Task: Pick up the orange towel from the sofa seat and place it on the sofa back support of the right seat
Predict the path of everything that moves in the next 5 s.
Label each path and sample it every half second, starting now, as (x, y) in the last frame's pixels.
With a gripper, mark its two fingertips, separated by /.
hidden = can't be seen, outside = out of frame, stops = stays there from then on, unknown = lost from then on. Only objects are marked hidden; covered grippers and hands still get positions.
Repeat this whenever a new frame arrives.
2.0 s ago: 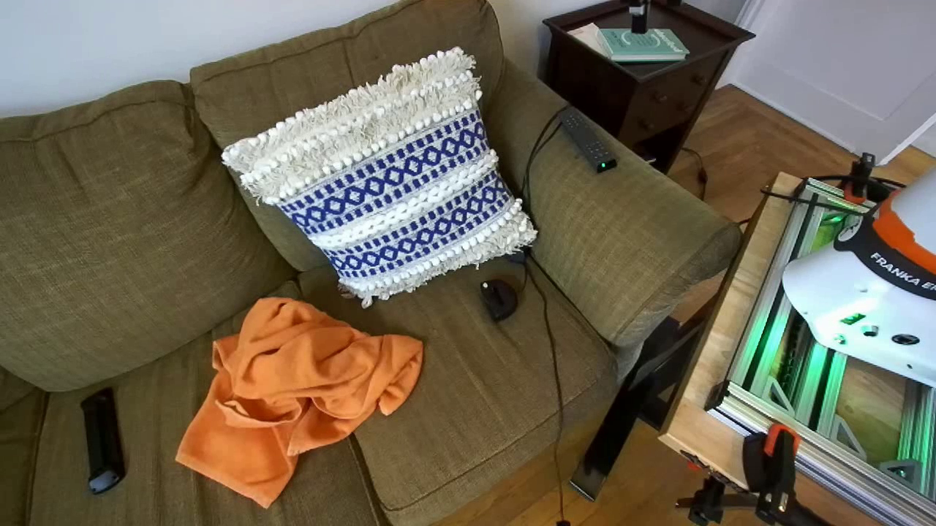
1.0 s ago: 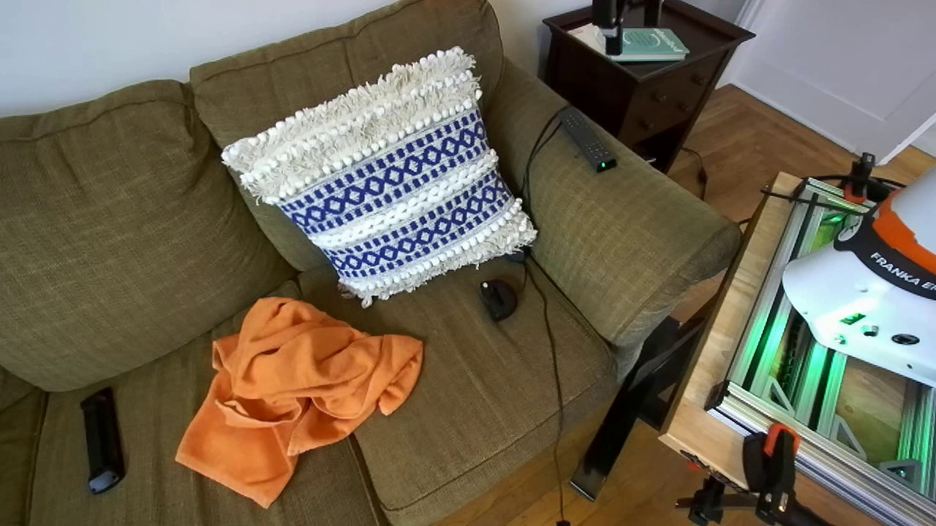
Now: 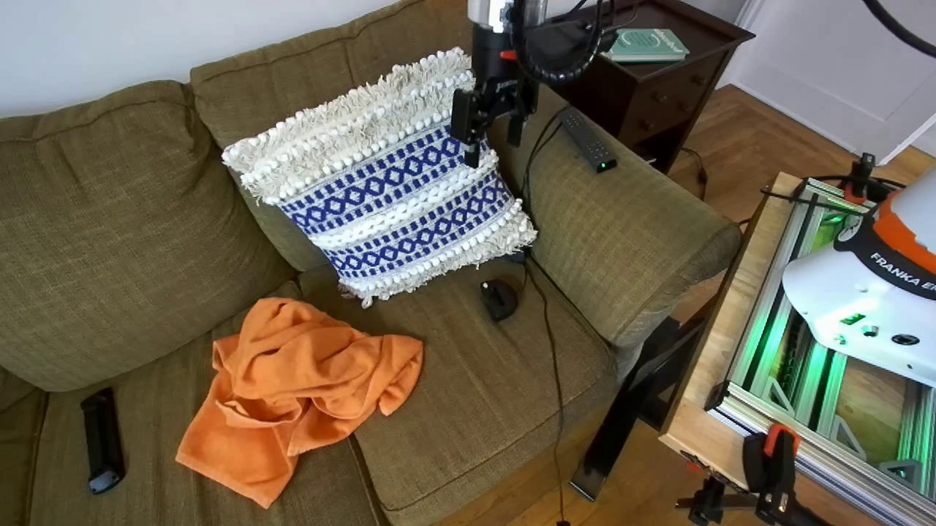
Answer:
gripper: (511, 146)/(474, 166) (497, 158)/(463, 180) (496, 160)/(462, 183) (460, 227)/(431, 257) (443, 270)/(419, 299) (430, 289)/(403, 316) (420, 300)/(394, 327) (415, 314)/(389, 341) (406, 324)/(384, 354) (409, 326)/(393, 357) (411, 334)/(398, 367)

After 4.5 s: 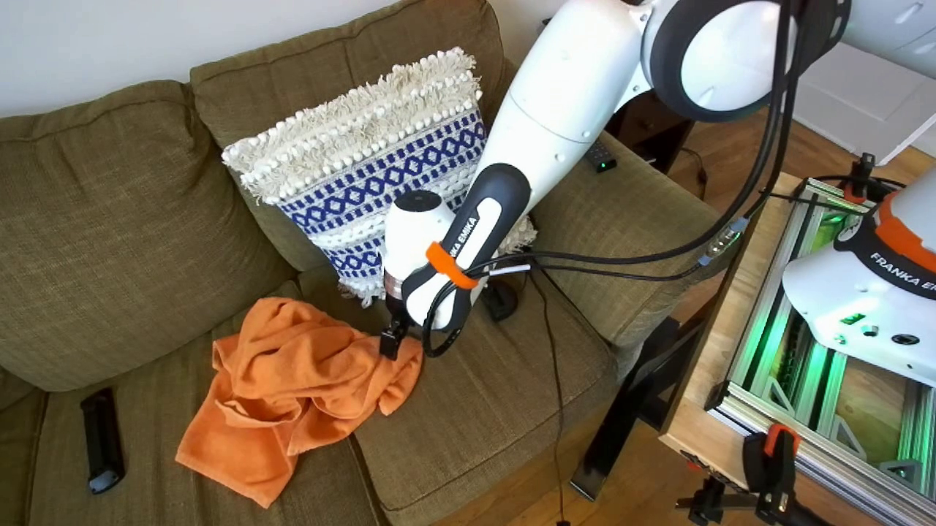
orange towel: (292, 392) (292, 392) (292, 392) (289, 387) (282, 374) (277, 352) (275, 328) (274, 313) (269, 276) (267, 245) (272, 226)
gripper: (409, 326)/(393, 357) (411, 335)/(398, 367) (406, 347)/(399, 366) (387, 352)/(384, 357) (323, 296)/(320, 300) (284, 212)/(279, 216) (260, 159)/(254, 162) (255, 143)/(249, 146) outside outside outside

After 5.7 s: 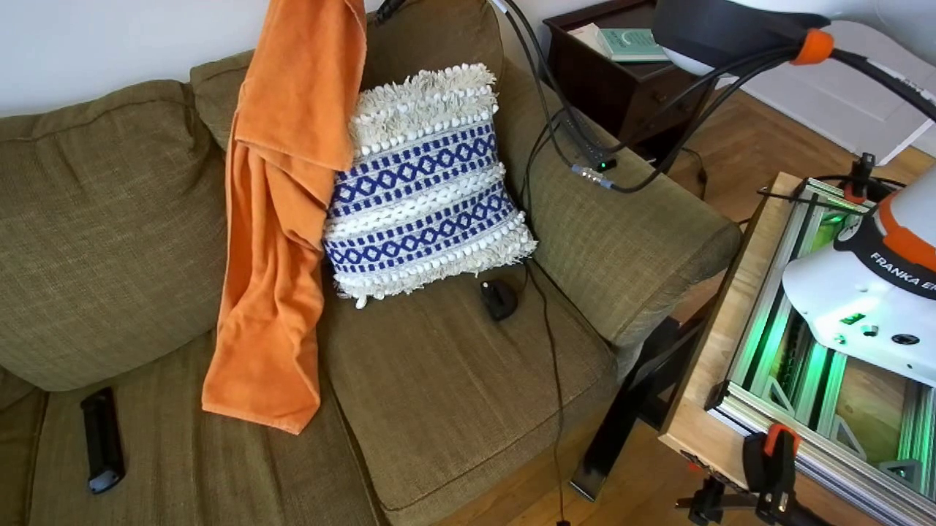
orange towel: (281, 197) (277, 188) (287, 157) (300, 126) (326, 109) (344, 99) (352, 103) (355, 109) stops

